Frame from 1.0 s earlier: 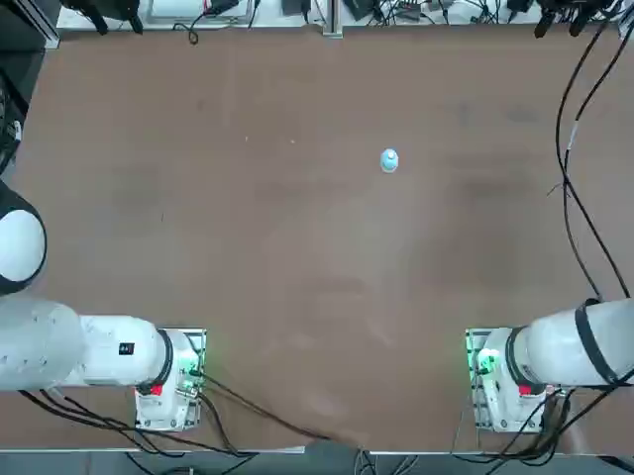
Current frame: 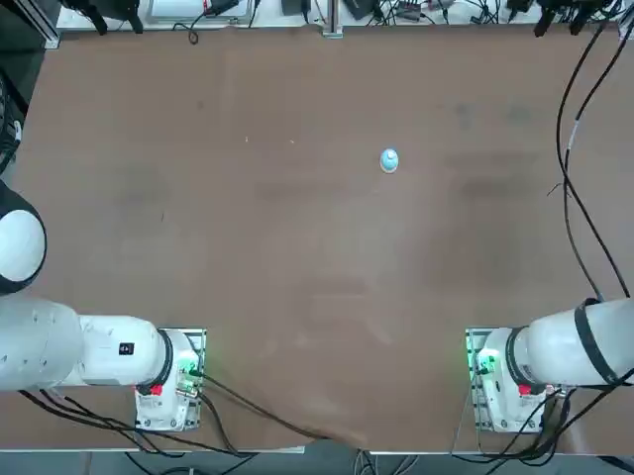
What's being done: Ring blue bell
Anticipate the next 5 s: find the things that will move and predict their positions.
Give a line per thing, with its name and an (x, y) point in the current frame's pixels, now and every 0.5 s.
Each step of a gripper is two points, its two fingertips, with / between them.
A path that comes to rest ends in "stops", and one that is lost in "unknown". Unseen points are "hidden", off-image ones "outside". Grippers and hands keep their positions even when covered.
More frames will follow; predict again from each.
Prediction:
right gripper: (538, 36)/(574, 35) (537, 35)/(573, 33) (539, 37)/(568, 36) (543, 40)/(559, 40) (533, 47)/(541, 47) (506, 61)/(514, 61) (479, 74)/(487, 74) (446, 102)/(453, 102) (412, 130)/(418, 130) (393, 150)/(399, 150) (390, 154)/(396, 154)

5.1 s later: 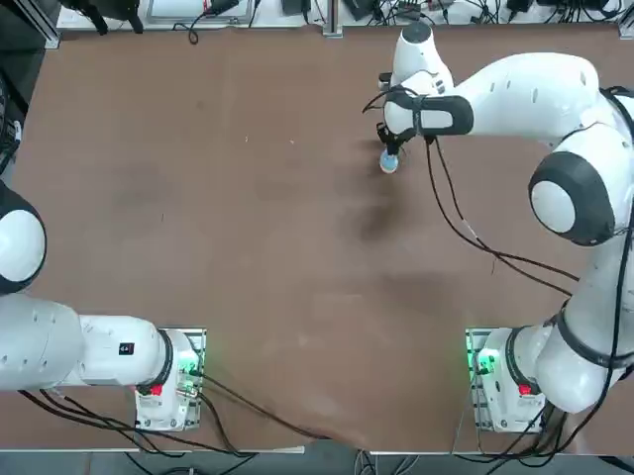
right gripper: (389, 154)/(395, 154) (389, 154)/(395, 154) (389, 155)/(395, 155) (387, 155)/(393, 155) (387, 155)/(393, 155) (388, 156)/(394, 156) (392, 152)/(398, 152) (402, 134)/(408, 134) (449, 86)/(456, 86) (511, 50)/(525, 51) (541, 22)/(570, 26)

